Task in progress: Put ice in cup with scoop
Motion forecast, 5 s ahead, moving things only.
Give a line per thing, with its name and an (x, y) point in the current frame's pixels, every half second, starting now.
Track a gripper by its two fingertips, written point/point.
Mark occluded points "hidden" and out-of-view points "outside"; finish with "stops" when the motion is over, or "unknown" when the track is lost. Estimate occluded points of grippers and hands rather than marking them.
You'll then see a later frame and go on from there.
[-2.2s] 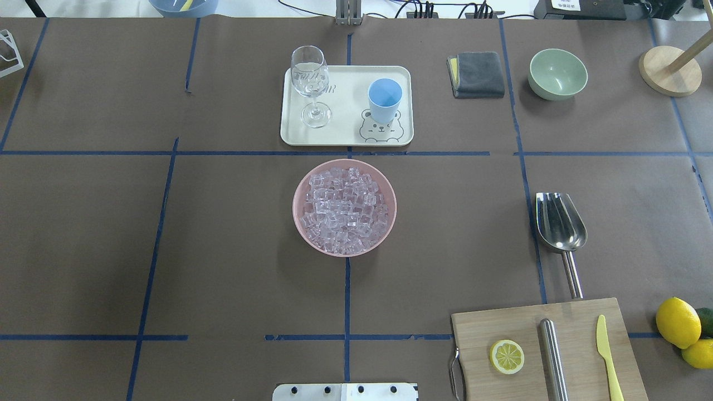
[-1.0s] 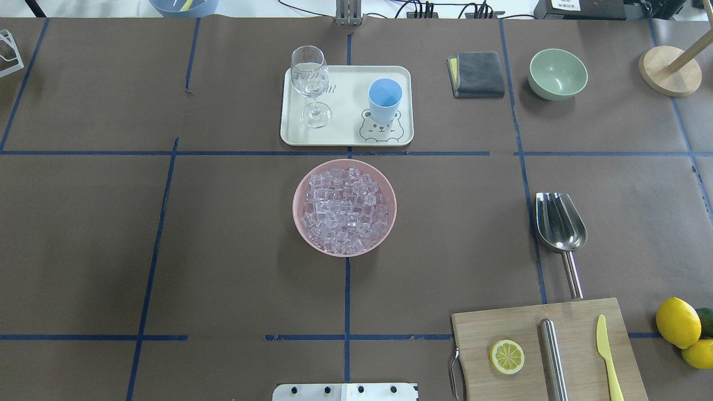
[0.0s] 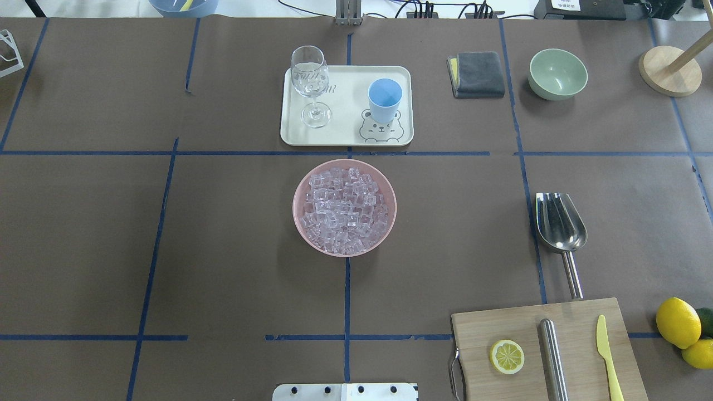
robot's left gripper: outside (47, 96)/(66, 126) (137, 145)/(144, 179) (220, 181)/(224, 218) (272, 211)/(273, 248) (291, 210)/(291, 248) (294, 204)/(296, 242) stops
robot's right gripper: outside outside outside (711, 175)/outside (665, 172)/(707, 167) (629, 185)/(673, 182) (573, 219)/(620, 223) (546, 257)/(592, 261) (544, 270)/(586, 273) (550, 279)/(577, 281) (556, 285)/(565, 285)

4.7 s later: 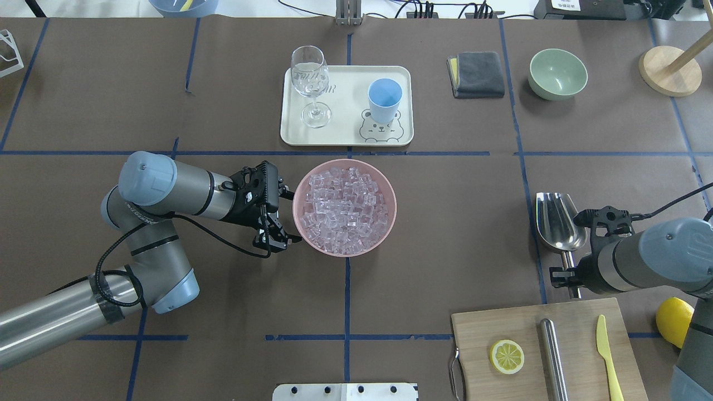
metal scoop: (561, 235) (555, 232) (538, 224) (511, 216) (479, 209) (445, 204) (426, 208) (411, 216) (397, 223) (388, 225) (375, 221)
robot's right gripper: (550, 283)/(575, 284) (554, 283)/(564, 283) (552, 279)/(562, 276) (543, 265)/(551, 258) (504, 252)/(511, 244) (483, 251)/(490, 242) (481, 249)/(487, 238) (472, 245)/(477, 234) (448, 240)/(453, 230) (448, 244)/(452, 233) (445, 248)/(449, 237)

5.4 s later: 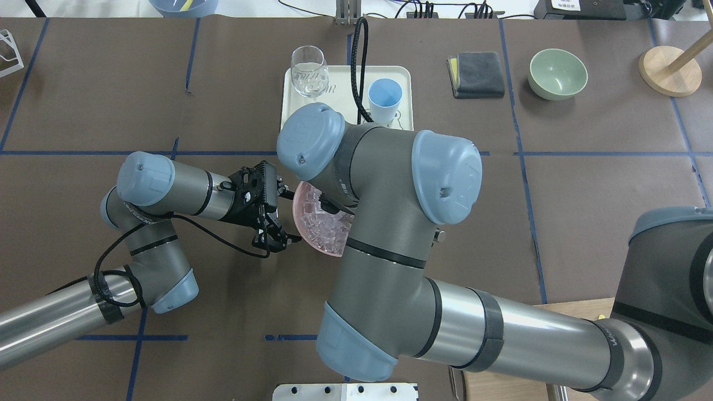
metal scoop: (365, 218) (358, 219) (351, 220) (349, 221) (353, 219) (356, 214) (359, 205) (363, 192) (378, 167) (401, 132) (424, 97)
clear ice cubes: (325, 205) hidden hidden hidden (320, 202) (323, 195) (329, 184) (333, 172) (353, 152) (384, 126) (415, 100)
robot's right gripper: (429, 244)/(433, 233) (410, 239)/(414, 229) (403, 241)/(408, 231) (399, 245)/(404, 235) (404, 247)/(408, 237) (406, 247)/(411, 238) (405, 244)/(410, 236) (409, 233)/(415, 225) (439, 190)/(446, 183) (452, 152)/(460, 144) (471, 136)/(478, 128)

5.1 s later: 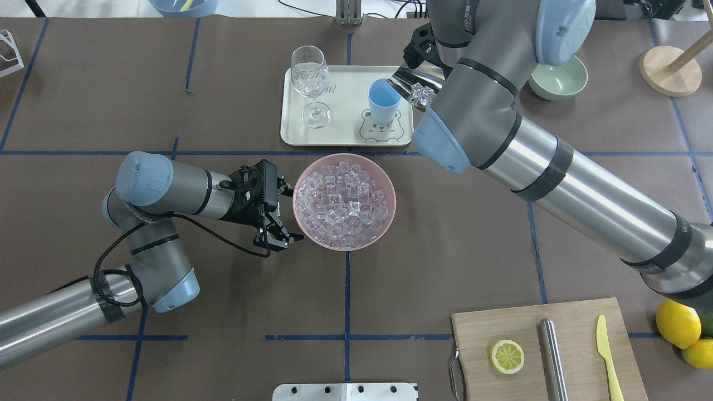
metal scoop: (429, 90) hidden hidden hidden hidden hidden hidden (584, 99) (583, 124) (581, 169) (580, 214)
clear ice cubes: (421, 95) hidden hidden hidden hidden hidden hidden (385, 99) stops
robot's right gripper: (473, 133)/(480, 125) (483, 119)/(490, 111) (484, 111)/(490, 102) (485, 110)/(491, 102) (484, 109)/(490, 101) (488, 97)/(495, 89) (502, 88)/(513, 84) (564, 138)/(576, 135) (606, 190)/(618, 189) (602, 235)/(613, 235) (583, 273)/(594, 273)

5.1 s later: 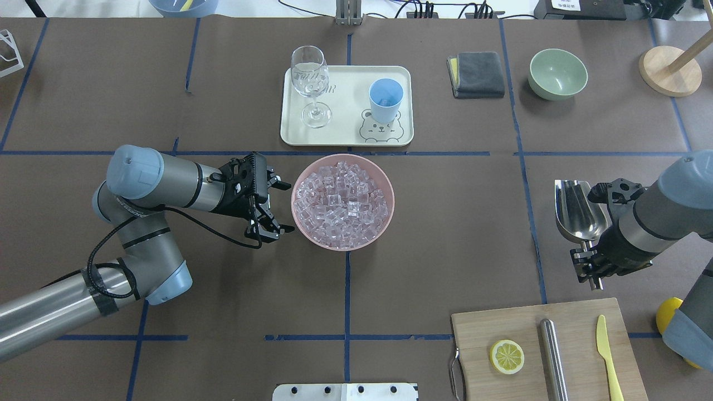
metal scoop: (579, 223) (572, 227) (566, 232) stops
robot's left gripper: (287, 193)/(289, 231) (287, 193)/(289, 231) (287, 193)/(289, 231) (287, 193)/(289, 231) (287, 193)/(289, 231) (284, 190)/(287, 228) (271, 176)/(276, 213) (211, 132)/(222, 165) (83, 74)/(105, 100) outside outside
robot's right gripper: (580, 278)/(590, 278) (574, 287)/(584, 287) (566, 287)/(576, 287) (558, 285)/(586, 285) (553, 247)/(597, 247) (626, 210)/(671, 202) outside outside outside outside outside

